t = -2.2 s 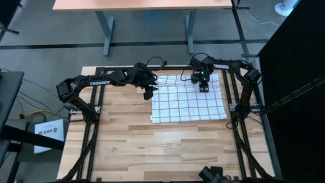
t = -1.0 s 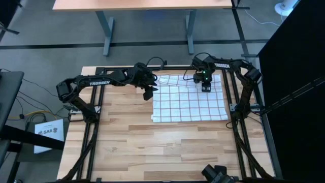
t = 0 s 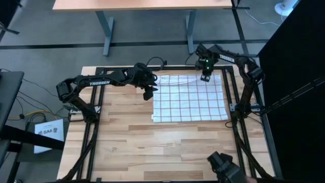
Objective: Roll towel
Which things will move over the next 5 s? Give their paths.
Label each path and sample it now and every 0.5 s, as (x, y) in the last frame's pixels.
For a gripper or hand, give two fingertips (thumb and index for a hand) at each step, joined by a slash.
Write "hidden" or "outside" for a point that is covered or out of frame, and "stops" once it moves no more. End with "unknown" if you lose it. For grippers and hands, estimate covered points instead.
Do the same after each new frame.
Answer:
white checkered towel: (189, 99) (189, 98) (189, 97) (189, 97) (189, 97) (189, 97) (189, 97) (189, 97) (186, 102) (184, 112) (183, 120)
operator's hand: (235, 176)/(234, 166) (224, 176)/(226, 167) (214, 177)/(217, 168) (205, 175)/(209, 166) (203, 172)/(205, 163) (204, 171)/(206, 163) outside outside outside outside outside
robot's left gripper: (157, 86)/(158, 90) (157, 87)/(158, 90) (158, 89)/(158, 92) (157, 89)/(158, 93) (157, 90)/(157, 93) (157, 90)/(157, 93) (163, 99)/(163, 103) (162, 107)/(162, 111) (155, 114)/(155, 118) (154, 124)/(154, 128) (153, 132)/(152, 137)
robot's right gripper: (206, 77)/(206, 77) (203, 71)/(204, 71) (198, 80)/(199, 76) (187, 80)/(187, 76) (185, 78)/(185, 74) (192, 84)/(192, 81) (203, 102)/(204, 99) (205, 105)/(206, 102) (203, 111)/(203, 108) (202, 123)/(202, 120) (202, 133)/(202, 129)

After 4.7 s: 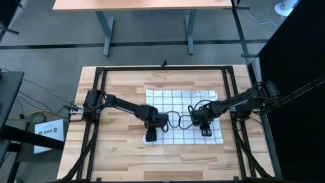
white checkered towel: (183, 117) (183, 121) (183, 122) (183, 122) (183, 122) (183, 122) (183, 122) (183, 122) (183, 123) (184, 124) (185, 126)
robot's left gripper: (153, 130)/(153, 134) (156, 128)/(155, 133) (154, 140)/(154, 145) (156, 150)/(155, 155) (155, 146)/(155, 150) (153, 146)/(152, 152) (154, 142)/(154, 148) (155, 143)/(154, 149) (155, 145)/(155, 148) (154, 147)/(154, 147) (154, 148)/(154, 148)
robot's right gripper: (201, 129)/(201, 125) (199, 134)/(199, 130) (210, 150)/(209, 145) (215, 151)/(214, 146) (211, 149)/(210, 145) (211, 151)/(211, 143) (213, 150)/(213, 142) (213, 150)/(213, 142) (213, 148)/(213, 144) (215, 148)/(215, 148) (215, 151)/(215, 151)

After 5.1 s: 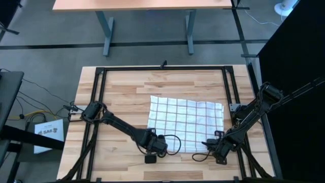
white checkered towel: (185, 126) (188, 126) (189, 123) (189, 120) (190, 117) stops
robot's left gripper: (154, 148)/(154, 148) (155, 145)/(155, 145) (155, 138)/(155, 138) (156, 133)/(156, 133) (155, 128)/(155, 129) (151, 117)/(150, 121) (156, 119)/(156, 124) (159, 130)/(159, 134) (160, 128)/(159, 132) (160, 128)/(159, 133) (160, 132)/(160, 137)
robot's right gripper: (216, 151)/(216, 151) (217, 152)/(217, 152) (217, 151)/(217, 151) (218, 141)/(218, 141) (218, 136)/(218, 136) (221, 134)/(222, 130) (218, 132)/(219, 127) (216, 140)/(216, 134) (215, 141)/(215, 135) (217, 131)/(218, 125) (217, 135)/(217, 129)

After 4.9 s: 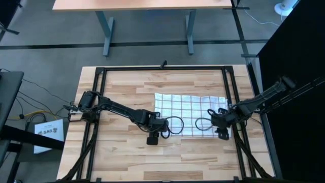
white checkered towel: (191, 116) (191, 116) (192, 117) (192, 118) (192, 121) (193, 126) (195, 126) (195, 123) (196, 120) (194, 120) (192, 121)
robot's left gripper: (159, 129)/(159, 134) (160, 134)/(159, 139) (160, 133)/(160, 138) (159, 133)/(158, 137) (158, 135)/(158, 135) (156, 138)/(156, 138) (157, 133)/(157, 133) (160, 119)/(160, 119) (158, 114)/(158, 115) (155, 103)/(155, 108) (159, 115)/(158, 120)
robot's right gripper: (216, 132)/(216, 126) (221, 136)/(221, 130) (219, 142)/(219, 136) (220, 145)/(220, 139) (219, 142)/(219, 140) (220, 151)/(220, 151) (222, 149)/(222, 149) (221, 138)/(221, 138) (220, 135)/(221, 134) (217, 138)/(219, 133) (209, 135)/(210, 131)

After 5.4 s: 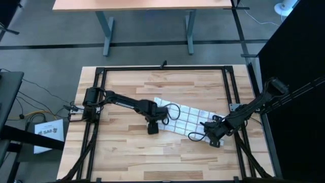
white checkered towel: (190, 121) (178, 129) (177, 129) (176, 129) (176, 128) (176, 128) (176, 129) (177, 130) (177, 132) (176, 123) (176, 111)
robot's left gripper: (154, 120)/(154, 125) (144, 136)/(145, 142) (150, 134)/(150, 140) (147, 140)/(147, 146) (149, 141)/(148, 147) (147, 139)/(147, 145) (147, 136)/(148, 140) (146, 142)/(146, 142) (148, 138)/(148, 138) (148, 127)/(148, 127) (150, 112)/(150, 112)
robot's right gripper: (210, 137)/(210, 132) (209, 140)/(208, 135) (206, 143)/(205, 138) (206, 145)/(205, 140) (204, 144)/(204, 139) (203, 145)/(203, 139) (204, 145)/(204, 140) (206, 147)/(206, 147) (208, 144)/(208, 144) (207, 135)/(207, 135) (205, 119)/(205, 118)

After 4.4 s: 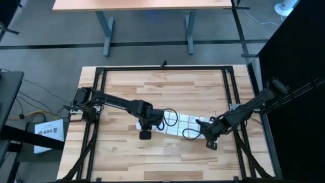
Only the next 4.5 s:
white checkered towel: (176, 126) (176, 113) (176, 105) (177, 102) (176, 101) (175, 101) (174, 101) (171, 101) stops
robot's left gripper: (149, 129)/(149, 129) (150, 115)/(150, 115) (150, 100)/(150, 100) (148, 92)/(148, 93) (146, 86)/(147, 90) (151, 95)/(150, 99) (145, 97)/(145, 100) (138, 99)/(139, 103) (134, 98)/(135, 102) (138, 105)/(138, 105)
robot's right gripper: (207, 138)/(207, 137) (205, 122)/(205, 121) (205, 112)/(205, 111) (202, 106)/(204, 105) (200, 95)/(203, 92) (198, 107)/(200, 103) (203, 107)/(204, 103) (199, 104)/(200, 99) (200, 103)/(201, 98) (208, 104)/(208, 104)

